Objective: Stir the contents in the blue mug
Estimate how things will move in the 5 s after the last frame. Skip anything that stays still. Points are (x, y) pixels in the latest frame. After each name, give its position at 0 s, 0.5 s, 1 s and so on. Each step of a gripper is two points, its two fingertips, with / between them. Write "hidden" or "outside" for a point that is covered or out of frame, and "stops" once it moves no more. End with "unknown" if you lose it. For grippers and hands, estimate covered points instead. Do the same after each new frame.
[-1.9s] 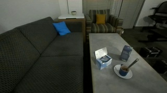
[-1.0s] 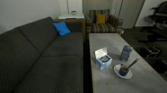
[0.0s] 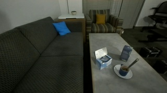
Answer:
gripper: outside outside outside outside outside (157, 23)/(154, 27) (148, 35)/(150, 40) (145, 41)/(146, 46) (142, 46)/(143, 50) (138, 52)/(138, 57) (136, 55)/(136, 59)

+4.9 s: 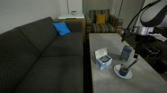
gripper: (136, 54)/(136, 58) (137, 58)/(137, 61) (136, 58)/(135, 59) (135, 57)/(134, 59) (137, 61)/(135, 62) (137, 63)/(136, 64) (136, 63)/(136, 64) (135, 62)/(135, 63) (138, 60)/(137, 61) stops

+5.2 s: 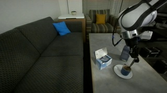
metal spoon: (132, 64) (130, 65) (130, 65) (130, 65) (129, 65) (128, 64) (128, 64) (129, 64) stops
gripper: (137, 61)/(137, 62) (135, 62)/(135, 62) (135, 62)/(135, 62) (136, 63)/(135, 63) (133, 62)/(133, 63) (133, 61)/(132, 62) (133, 61)/(133, 62) (135, 62)/(134, 62) (136, 63)/(135, 64) (135, 63)/(135, 63) (135, 62)/(134, 63)

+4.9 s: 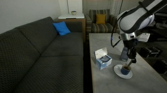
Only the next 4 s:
metal spoon: (129, 64) (130, 64) (131, 64) (130, 65) (130, 64) (130, 64) (129, 64) (134, 67) (134, 67)
gripper: (135, 62)/(134, 63) (136, 61)/(136, 62) (136, 62)/(136, 62) (134, 62)/(134, 63) (134, 61)/(134, 62) (135, 61)/(135, 62) (135, 62)/(135, 62) (135, 61)/(134, 63) (133, 56)/(131, 60)

